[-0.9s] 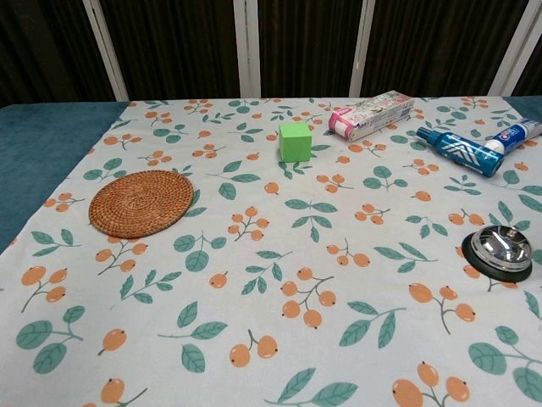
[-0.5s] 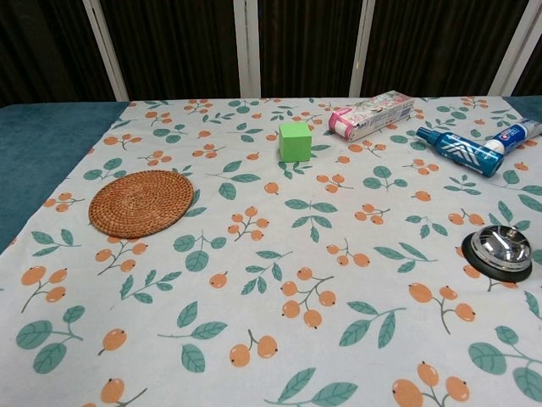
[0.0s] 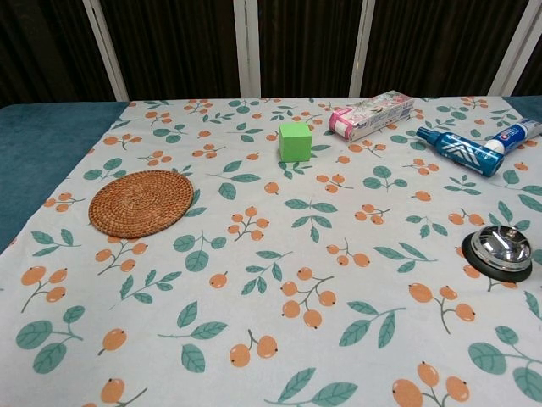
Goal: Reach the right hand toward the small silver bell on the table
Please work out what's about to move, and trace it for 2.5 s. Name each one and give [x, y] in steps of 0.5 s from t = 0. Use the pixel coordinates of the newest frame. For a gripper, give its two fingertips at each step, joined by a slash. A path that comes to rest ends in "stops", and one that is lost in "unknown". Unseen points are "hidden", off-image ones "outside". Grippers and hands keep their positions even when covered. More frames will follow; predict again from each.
orange robot gripper: outside [495, 208]/[505, 201] [499, 210]/[507, 203] [506, 217]/[515, 209] [508, 227]/[512, 225] outside

